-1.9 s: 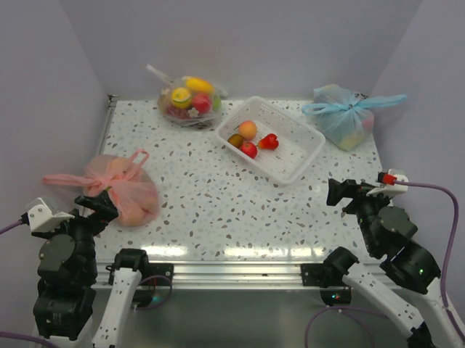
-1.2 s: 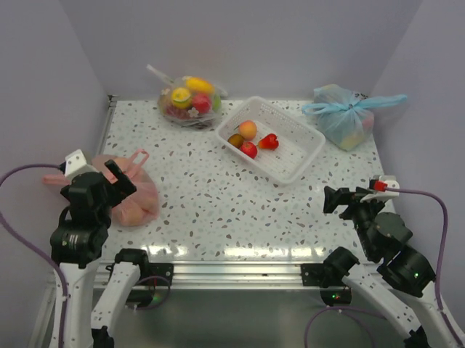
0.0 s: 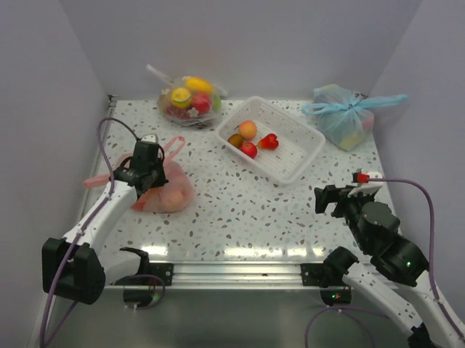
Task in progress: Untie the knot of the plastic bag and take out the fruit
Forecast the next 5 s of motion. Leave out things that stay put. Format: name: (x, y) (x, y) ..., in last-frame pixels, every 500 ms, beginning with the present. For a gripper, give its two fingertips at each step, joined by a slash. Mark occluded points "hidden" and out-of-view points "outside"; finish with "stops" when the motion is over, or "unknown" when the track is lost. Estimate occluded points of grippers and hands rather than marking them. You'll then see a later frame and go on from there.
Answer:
pink plastic bag: (154, 184) (231, 222) (240, 221) (225, 206) (224, 211) (217, 200) (215, 205) (214, 209) stops
yellow lemon: hidden (277, 236) (265, 225) (250, 209) (251, 207) (239, 207) (236, 212) (234, 216) (231, 216) (224, 219) hidden
orange: hidden hidden hidden hidden hidden hidden (211, 189) hidden (207, 198) hidden hidden
robot's left gripper: (161, 180)/(161, 180) (232, 209)/(232, 209) (217, 217)/(217, 217) (209, 196)/(209, 196) (205, 203)/(205, 203) (178, 185)/(179, 185) (185, 180)/(207, 175) (195, 202)/(214, 193) (202, 209)/(203, 209) (172, 180)/(172, 180) (178, 184)/(178, 184)
robot's right gripper: (315, 188)/(345, 184) (293, 183)/(322, 176) (263, 199)/(285, 191) (238, 192)/(257, 181) (233, 190)/(235, 189) (259, 188)/(259, 188) (252, 199)/(252, 199) (245, 207)/(246, 207) (243, 209)/(244, 209) (270, 204)/(273, 204) (219, 187)/(246, 170)

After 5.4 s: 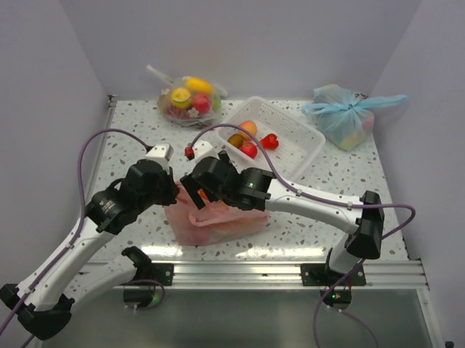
pink plastic bag: (215, 213) (215, 204) (215, 190) (216, 180) (217, 184) (215, 187) (208, 183) (199, 184) (195, 195) (198, 205) (200, 206)
yellow lemon: hidden hidden (234, 201) (231, 194) hidden hidden (224, 201) (211, 202) (205, 206) (205, 211) (206, 212)
watermelon slice: (229, 231) (225, 226) (220, 216) (219, 208) (221, 210) (218, 210) (211, 210) (202, 216) (193, 222) (189, 226) (189, 225)
yellow banana bunch: (217, 205) (220, 199) (219, 189) (217, 182) (218, 183) (218, 184) (210, 182) (202, 186) (195, 192) (192, 197) (194, 198)
orange: (207, 194) (209, 190) (212, 181) (215, 170) (216, 171) (214, 171) (207, 172) (198, 176) (193, 181) (193, 186) (194, 188)
red apple: hidden hidden hidden hidden hidden hidden (175, 173) (166, 175) (165, 184) (168, 194) (170, 197)
dark green lime: hidden hidden (238, 193) hidden hidden hidden hidden (218, 189) hidden hidden hidden
robot's left gripper: (178, 189)/(178, 189) (172, 190)/(172, 190) (175, 156)/(175, 156) (171, 169)/(200, 169) (168, 167)/(195, 162) (167, 164)/(173, 163) (155, 175)/(155, 175) (153, 162)/(153, 162) (157, 170)/(157, 170) (164, 200)/(164, 200) (165, 199)/(165, 199)
robot's right gripper: (197, 193)/(221, 175) (234, 199)/(256, 187) (257, 162)/(257, 162) (233, 173)/(234, 173) (224, 180)/(224, 180) (242, 182)/(242, 182) (248, 174)/(268, 171) (235, 124)/(258, 114) (192, 180)/(204, 167) (235, 241)/(250, 222) (204, 210)/(217, 196)

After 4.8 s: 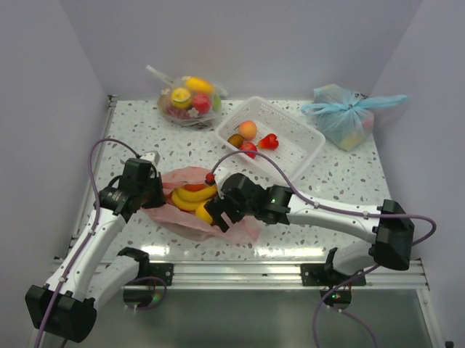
yellow lemon: (206, 212) hidden hidden (202, 224) (195, 200) (204, 176) (240, 167) (275, 158) stops
watermelon slice: (189, 227) (189, 222) (190, 227) (190, 229) (191, 228) (191, 228) (191, 228) (191, 228) (192, 229) (193, 231) (196, 235)
yellow banana bunch: (194, 198) (195, 198) (193, 199) (191, 201) (192, 201) (193, 201) (193, 201) (193, 201) (193, 202) (192, 204) (191, 207)
robot's left gripper: (165, 199)/(165, 199) (167, 197)/(167, 197) (168, 202)/(168, 202) (168, 201)/(168, 201) (167, 199)/(167, 199) (167, 199)/(167, 199) (168, 200)/(168, 200) (168, 199)/(168, 199) (168, 200)/(168, 200) (165, 206)/(165, 206) (164, 211)/(164, 211)
robot's right gripper: (215, 222)/(231, 203) (192, 236)/(197, 228) (191, 249)/(200, 229) (195, 229)/(213, 211) (195, 220)/(204, 209) (220, 145)/(236, 137) (274, 145)/(289, 144) (258, 144)/(283, 141) (195, 189)/(210, 171) (187, 228)/(195, 217) (182, 244)/(194, 228)

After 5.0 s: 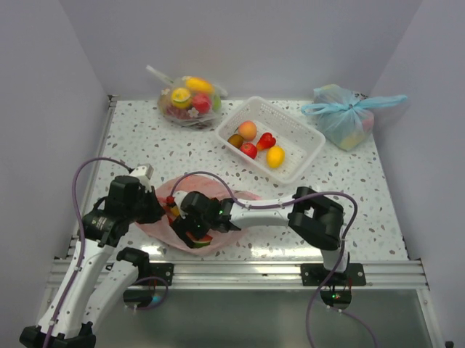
pink plastic bag: (196, 215) (197, 215) (201, 200) (201, 199) (203, 200) (206, 199) (206, 199) (206, 199) (206, 199) (205, 199) (201, 202)
watermelon slice: (196, 235) (198, 234) (194, 193) (189, 163) (244, 117) (294, 158) (291, 161) hidden (296, 157) stops
yellow banana bunch: (191, 207) (192, 207) (195, 194) (195, 200) (197, 198) stops
robot's left gripper: (164, 211)/(164, 211) (164, 212)/(164, 212) (169, 199)/(169, 199) (171, 194)/(171, 194) stops
robot's right gripper: (182, 244)/(194, 228) (187, 239)/(197, 226) (193, 206)/(206, 193) (187, 177)/(201, 165) (247, 115)/(266, 112) (282, 147)/(304, 151) (267, 132)/(293, 133) (197, 157)/(223, 144) (198, 194)/(220, 191) (207, 185)/(220, 188) (208, 188)/(213, 189)

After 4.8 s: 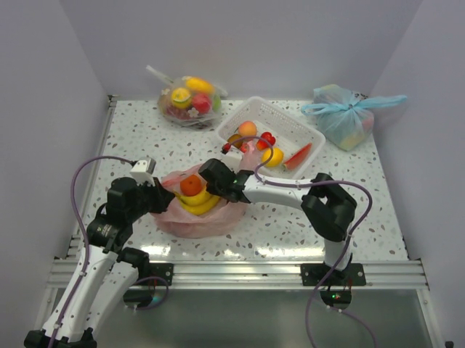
pink plastic bag: (204, 199) (196, 207) (197, 189) (193, 178) (193, 181) (185, 185) (185, 194) (189, 195) (190, 193) (192, 189) (187, 197)
yellow lemon: (272, 157) (272, 157) (272, 157) (272, 157) (272, 157) (272, 157) (272, 157) (272, 157) (272, 157) (265, 160) (263, 161)
yellow banana bunch: (198, 199) (201, 196) (195, 172) (197, 160) (188, 144) (198, 149) (202, 135) (262, 108) (282, 138) (281, 150) (285, 149)
orange: (191, 186) (182, 204) (195, 193) hidden hidden (184, 184) (175, 187) (175, 188) (174, 188) (179, 188) (175, 189)
red apple: hidden (181, 236) (198, 211) hidden hidden hidden (186, 207) (185, 207) (185, 207) (187, 204) (185, 208)
dark green lime: hidden (217, 204) (215, 192) hidden hidden (201, 188) (192, 191) (191, 191) (191, 191) (195, 191) hidden
robot's left gripper: (173, 194)/(173, 194) (173, 194)/(173, 194) (170, 171)/(170, 171) (164, 176)/(164, 176) (171, 180)/(171, 180) (162, 157)/(162, 157) (166, 177)/(166, 177) (173, 185)/(173, 185) (166, 179)/(166, 179) (160, 170)/(160, 170) (162, 186)/(162, 186)
robot's right gripper: (211, 185)/(213, 186) (198, 193)/(203, 192) (189, 165)/(194, 162) (201, 165)/(206, 162) (190, 139)/(195, 135) (197, 132)/(203, 128) (200, 115)/(207, 111) (275, 87)/(282, 87) (302, 119)/(309, 122) (255, 123)/(281, 127) (185, 177)/(209, 161)

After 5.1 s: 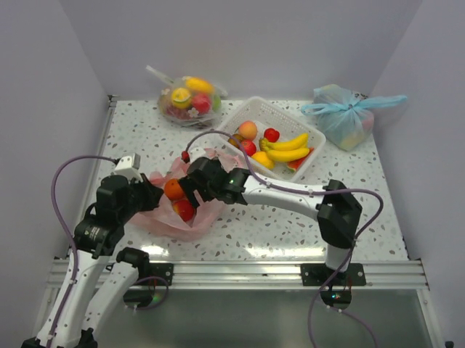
pink plastic bag: (185, 199) (186, 207) (196, 194) (209, 206) (208, 207) (205, 208) (203, 213) (209, 206) stops
orange: (174, 189) (178, 194) (194, 191) (194, 194) (195, 196) (195, 200) hidden (196, 194) hidden hidden hidden
red apple: (184, 210) (186, 206) (189, 204) (194, 211) (193, 212) (189, 209) (189, 214) (197, 208) hidden hidden (195, 199)
dark green lime: hidden (193, 194) hidden (213, 192) (213, 192) hidden hidden (213, 193) hidden hidden hidden
dark purple plum: hidden (206, 207) hidden (219, 214) (217, 217) hidden hidden hidden hidden hidden hidden
robot's left gripper: (162, 190)/(162, 190) (165, 204)/(165, 204) (172, 195)/(172, 195) (173, 203)/(173, 203) (172, 207)/(174, 206) (163, 207)/(184, 199) (171, 226)/(183, 219) (182, 207)/(182, 207) (188, 191)/(188, 191) (182, 213)/(182, 213) (166, 204)/(187, 197)
robot's right gripper: (193, 197)/(215, 182) (219, 208)/(219, 208) (202, 181)/(202, 181) (239, 212)/(252, 207) (210, 191)/(228, 180) (191, 228)/(196, 224) (182, 237)/(188, 231) (212, 218)/(226, 208) (211, 219)/(226, 208) (209, 226)/(228, 211) (206, 227)/(224, 211)

